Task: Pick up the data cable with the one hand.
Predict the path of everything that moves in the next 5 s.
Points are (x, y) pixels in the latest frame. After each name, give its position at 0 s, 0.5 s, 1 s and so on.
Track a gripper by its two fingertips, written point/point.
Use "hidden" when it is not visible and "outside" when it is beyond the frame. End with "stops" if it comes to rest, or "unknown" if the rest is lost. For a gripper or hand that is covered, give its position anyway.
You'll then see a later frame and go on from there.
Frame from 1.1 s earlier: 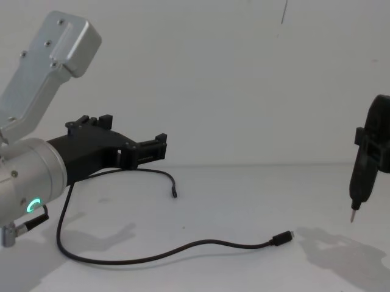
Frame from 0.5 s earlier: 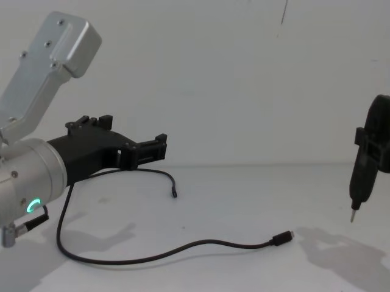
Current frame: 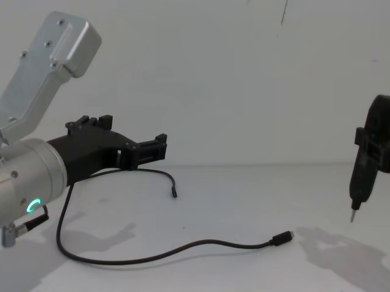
black data cable: (149, 223) (149, 223) (149, 223) (149, 223) (149, 223) (149, 223) (148, 223) (148, 222) (147, 221) (144, 217) (143, 217)
left gripper: (108, 121)/(163, 141) (111, 122)/(165, 142) (129, 137)/(178, 163) (144, 154)/(188, 182) (159, 171)/(197, 201) (174, 188)/(206, 220) (181, 199)/(209, 229) (187, 209)/(210, 234) (192, 218)/(211, 240) (197, 224)/(202, 232) (197, 226)/(200, 230)

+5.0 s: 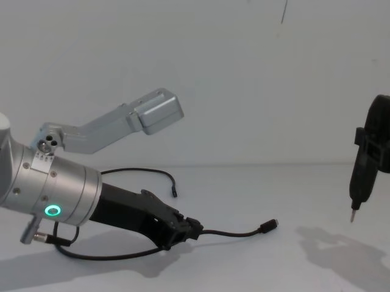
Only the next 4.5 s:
black data cable: (143, 217) (145, 215) (144, 204) (142, 192) (142, 188) (142, 186) stops
black voltage tester pen: (370, 153) (368, 143) (362, 111) (356, 86) (345, 81) (330, 82) (318, 84) (316, 88) stops
left gripper: (197, 226)/(200, 230) (198, 221)/(201, 224) (189, 199)/(191, 203) (179, 179)/(181, 184) (175, 171)/(176, 176) (173, 168)/(175, 173) stops
right gripper: (359, 137)/(370, 133) (357, 126)/(368, 123) (353, 94)/(364, 92) (347, 68)/(359, 68) (336, 62)/(348, 62) (322, 63)/(334, 63) (310, 65)/(322, 65) (309, 69)/(320, 69) stops

